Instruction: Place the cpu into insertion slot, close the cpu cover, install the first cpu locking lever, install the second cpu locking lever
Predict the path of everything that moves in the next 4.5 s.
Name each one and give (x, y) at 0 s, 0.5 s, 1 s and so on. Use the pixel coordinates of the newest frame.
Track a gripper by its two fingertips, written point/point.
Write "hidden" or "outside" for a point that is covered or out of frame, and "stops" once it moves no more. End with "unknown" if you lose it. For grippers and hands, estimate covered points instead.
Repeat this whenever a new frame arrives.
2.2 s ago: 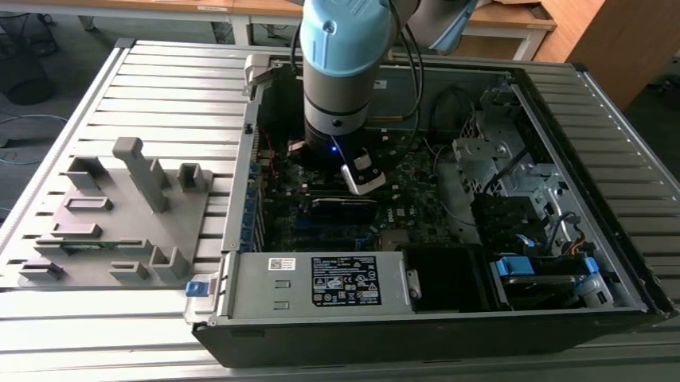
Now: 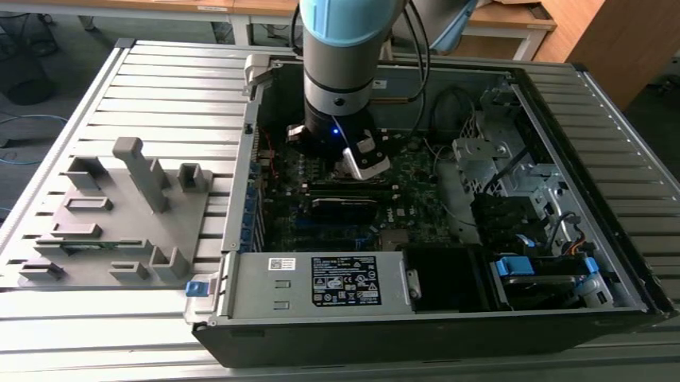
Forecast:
gripper: (334, 168)/(333, 168) (334, 170)/(334, 170) (336, 170)/(336, 170) (344, 169)/(343, 169) (351, 168)/(351, 168) (353, 165)/(352, 165) (354, 165)/(354, 165) stops

